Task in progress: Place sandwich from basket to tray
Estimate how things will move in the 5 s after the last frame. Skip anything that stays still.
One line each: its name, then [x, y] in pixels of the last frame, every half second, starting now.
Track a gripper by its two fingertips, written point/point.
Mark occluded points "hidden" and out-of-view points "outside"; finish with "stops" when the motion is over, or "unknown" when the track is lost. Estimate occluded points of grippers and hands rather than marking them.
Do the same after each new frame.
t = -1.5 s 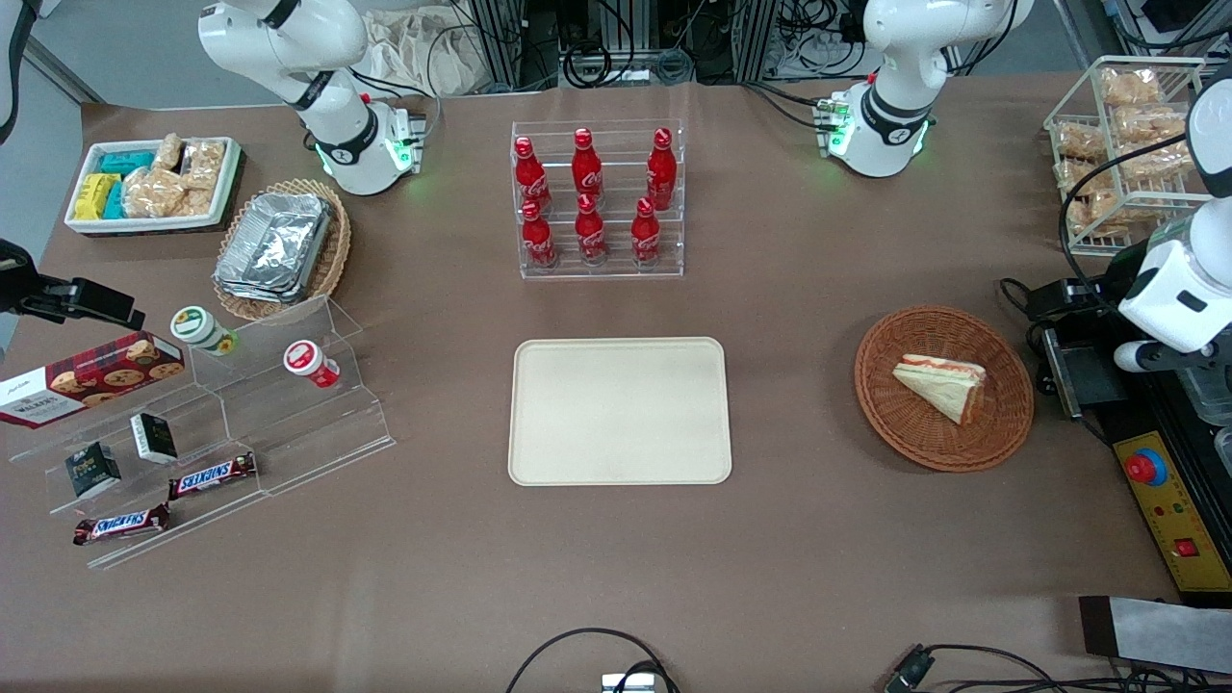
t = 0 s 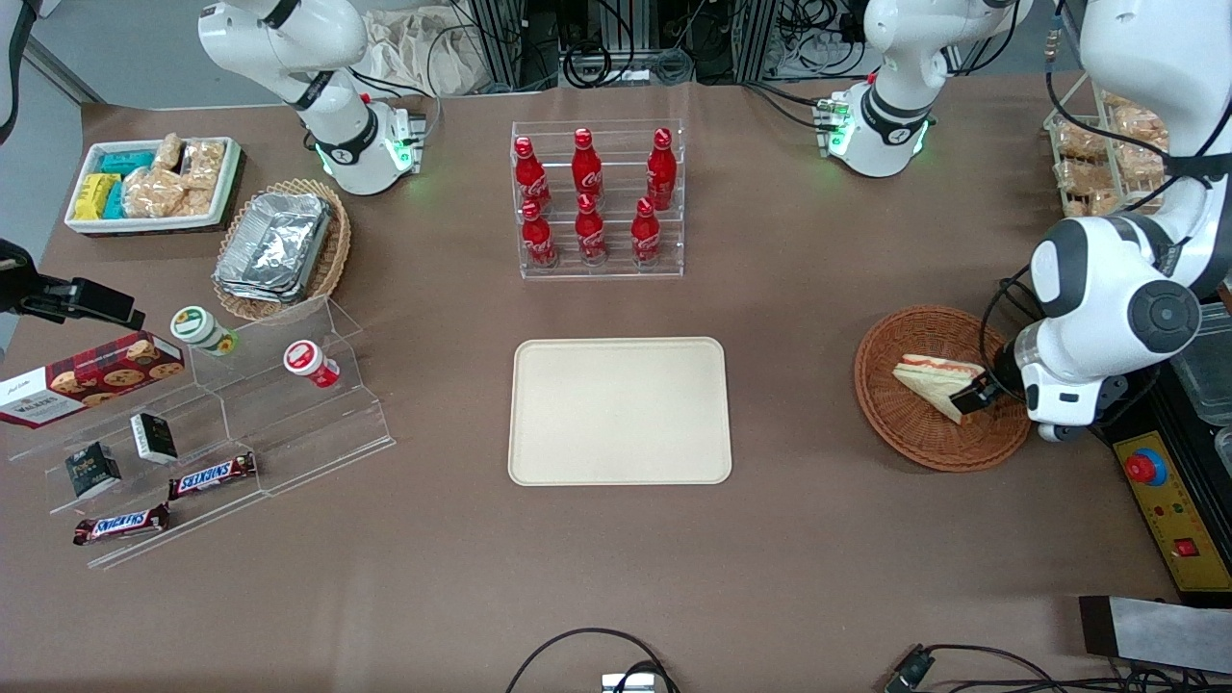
wrapped triangular sandwich: [941, 385] [941, 385] [941, 379] [957, 377] [978, 376] [858, 386] hidden hidden hidden [697, 414] [697, 414]
gripper: [957, 399]/[995, 364] [943, 395]/[978, 362] [955, 388]/[972, 371] [975, 382]/[988, 370] [1008, 377]/[1021, 371] [866, 386]/[881, 384] [711, 410]/[724, 409] [688, 415]/[700, 414] [681, 414]/[710, 414] [698, 403]/[755, 399] [788, 366]/[855, 354]

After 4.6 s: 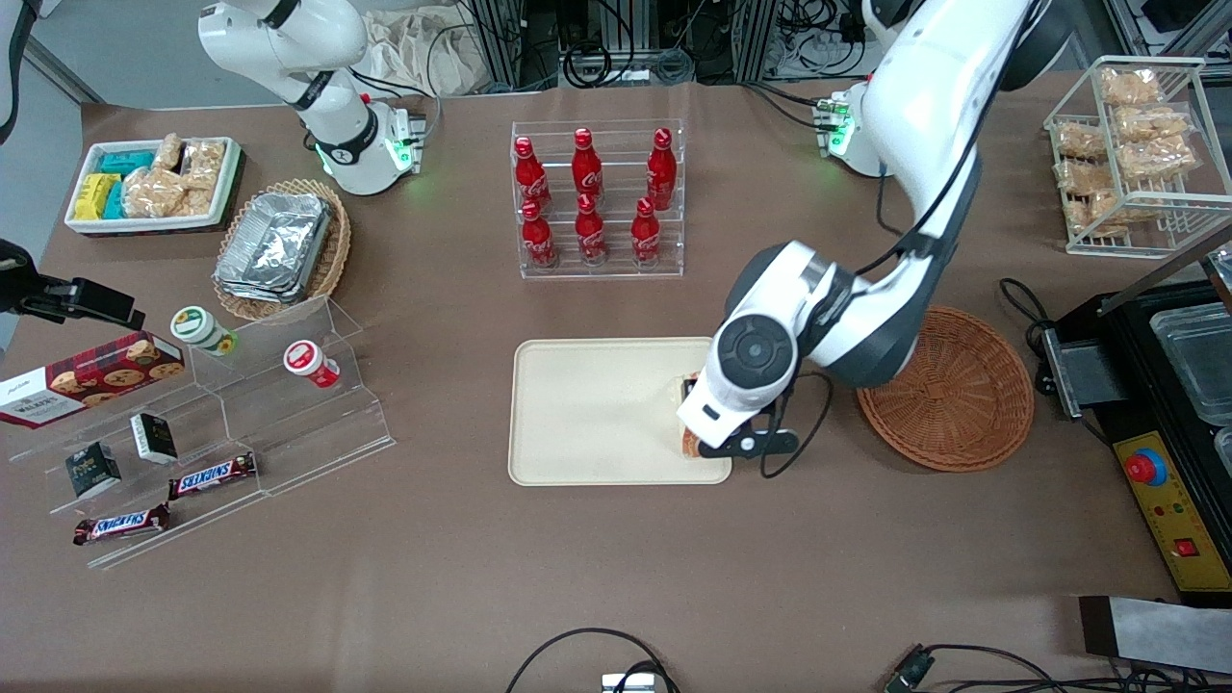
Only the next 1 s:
gripper: [709, 397]/[768, 392] [812, 362]/[880, 350] [942, 365]/[1014, 355]

